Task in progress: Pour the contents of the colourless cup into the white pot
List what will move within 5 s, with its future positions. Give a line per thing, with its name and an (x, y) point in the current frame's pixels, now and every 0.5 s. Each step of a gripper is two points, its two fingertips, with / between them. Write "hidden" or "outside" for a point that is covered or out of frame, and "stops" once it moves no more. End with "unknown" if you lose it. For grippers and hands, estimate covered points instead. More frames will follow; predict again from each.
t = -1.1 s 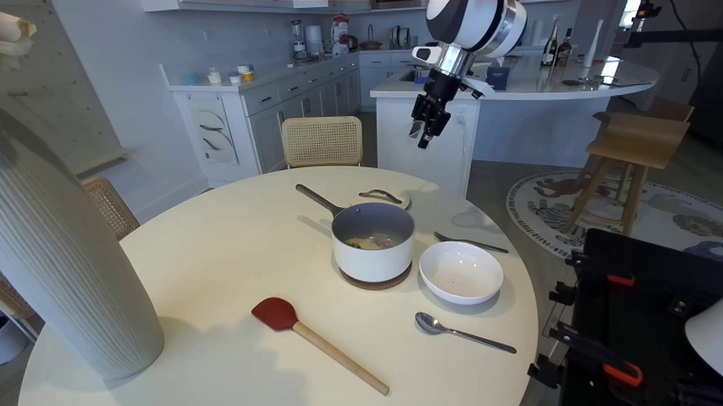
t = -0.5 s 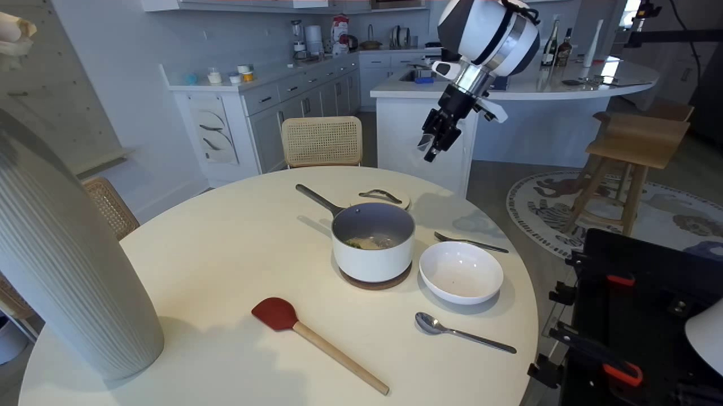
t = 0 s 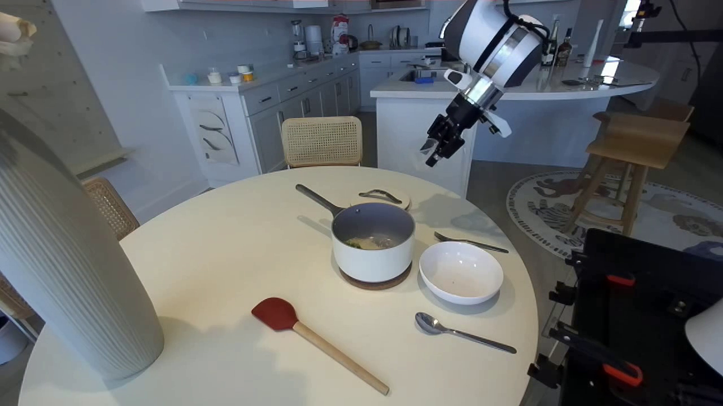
clear plastic cup: (426, 153) (428, 169) (427, 178) (426, 190) (425, 200) (425, 206) (425, 209) stops
gripper: (424, 153)/(429, 165) (427, 168)/(432, 180) (428, 175)/(432, 188) (426, 183)/(429, 196) (428, 198)/(431, 211) (427, 201)/(430, 214) (427, 206)/(430, 219) (427, 210)/(430, 222) (426, 209)/(429, 221) (426, 209)/(429, 224) (420, 196)/(423, 214)

